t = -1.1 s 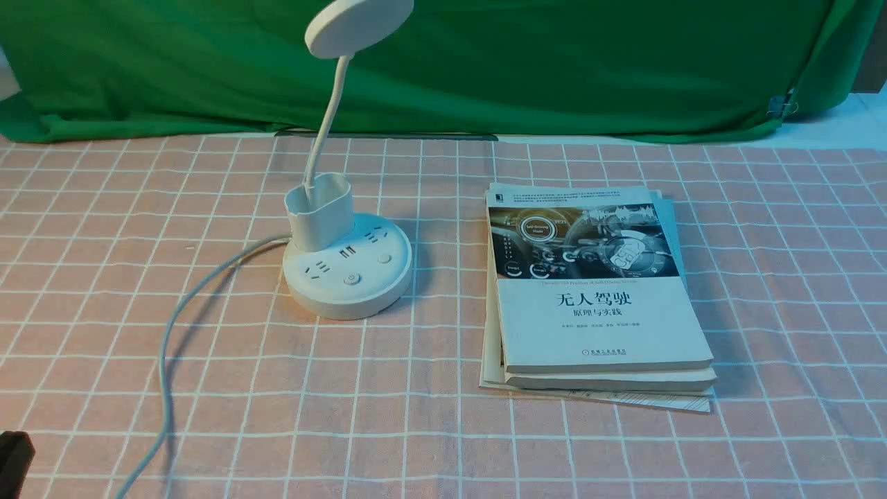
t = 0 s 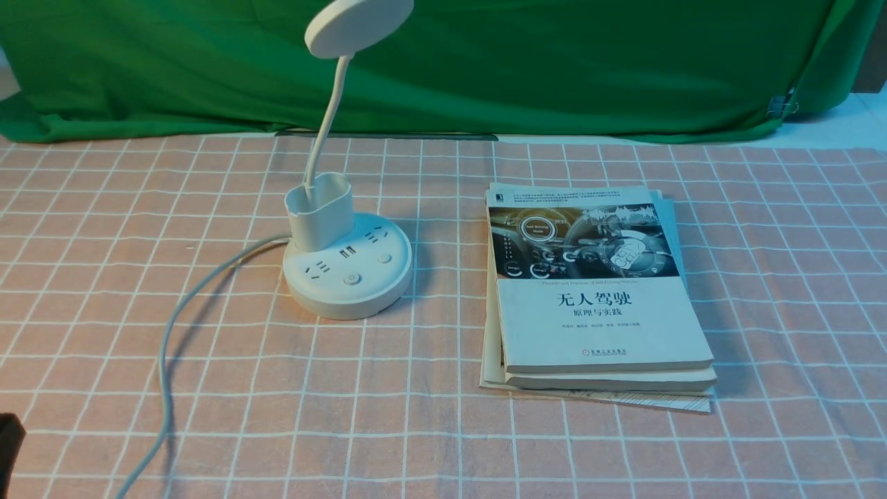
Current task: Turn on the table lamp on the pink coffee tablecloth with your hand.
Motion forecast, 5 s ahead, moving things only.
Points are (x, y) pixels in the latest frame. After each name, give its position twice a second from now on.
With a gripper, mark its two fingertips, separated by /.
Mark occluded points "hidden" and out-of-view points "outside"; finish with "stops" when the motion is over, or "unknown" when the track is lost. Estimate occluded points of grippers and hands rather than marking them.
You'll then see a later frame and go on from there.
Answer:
robot's left gripper: (5, 429)/(5, 429) outside outside outside (154, 338)/(154, 338) (354, 216)/(354, 216) (383, 222)/(383, 222) (389, 240)/(389, 240) (390, 250)/(390, 250) (393, 257)/(393, 257) (395, 269)/(395, 269)

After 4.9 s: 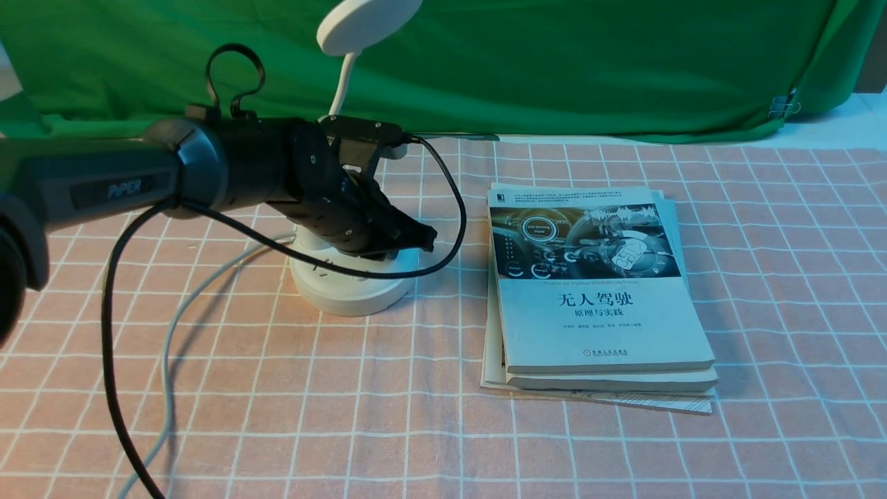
robot's left gripper: (395, 269)/(395, 269) (383, 238)/(383, 238) (247, 272)/(247, 272) (134, 311)/(134, 312) (84, 291)/(84, 291) outside outside stops

